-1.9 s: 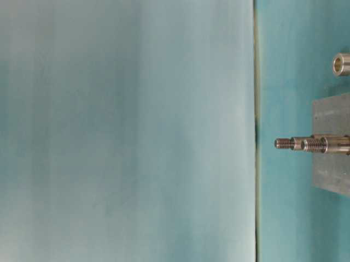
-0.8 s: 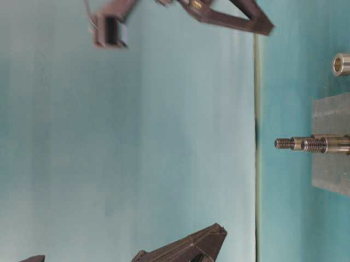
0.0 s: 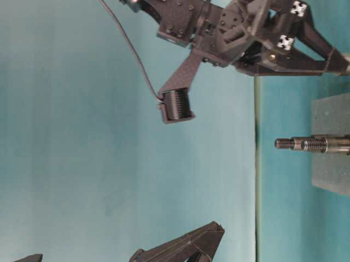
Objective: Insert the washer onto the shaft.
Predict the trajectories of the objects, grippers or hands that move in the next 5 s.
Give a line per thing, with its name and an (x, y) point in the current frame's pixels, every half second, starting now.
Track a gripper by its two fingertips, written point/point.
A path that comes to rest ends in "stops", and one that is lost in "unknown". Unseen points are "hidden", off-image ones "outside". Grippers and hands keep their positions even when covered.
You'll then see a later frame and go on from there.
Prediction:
small brass washer: (343, 64) (343, 64) (343, 64) (327, 73) (293, 102) (254, 141) (266, 143) (272, 142) (282, 142) (308, 144) (308, 144)
robot's left gripper: (182, 238)/(182, 239) (182, 238)/(183, 239) (184, 237)/(185, 238) (186, 238)/(187, 239) (192, 239)/(193, 241) (194, 241)/(195, 242) stops
robot's right gripper: (335, 72)/(307, 78) (340, 70)/(313, 73) (348, 68)/(323, 72) (340, 70)/(327, 72) (280, 102)/(271, 102) (244, 148)/(237, 145) (262, 147)/(254, 145) (267, 147)/(258, 145) (272, 146)/(260, 143) (278, 144)/(257, 139) (307, 63)/(281, 71)

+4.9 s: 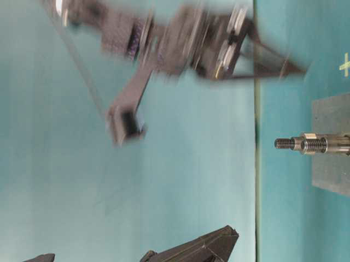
large brass washer: hidden hidden hidden hidden (263, 116) (279, 128) (295, 140) (312, 144) (334, 145) (342, 145) (342, 145)
robot's right gripper: (293, 81)/(270, 85) outside/(335, 57) outside outside (256, 120)/(248, 120) (272, 142)/(262, 140) (291, 148)/(280, 146) (301, 146)/(289, 144) (325, 140)/(294, 135) (337, 154)/(304, 146) (335, 161)/(309, 153)

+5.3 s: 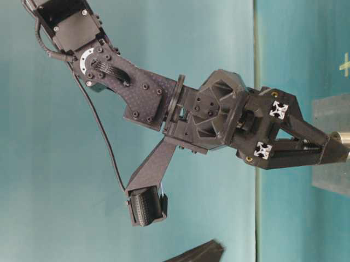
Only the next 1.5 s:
robot's left gripper: (182, 256)/(182, 257) outside outside outside
robot's right gripper: (332, 159)/(307, 151) (273, 134)/(257, 130) (205, 77)/(199, 84) (164, 17)/(165, 27)

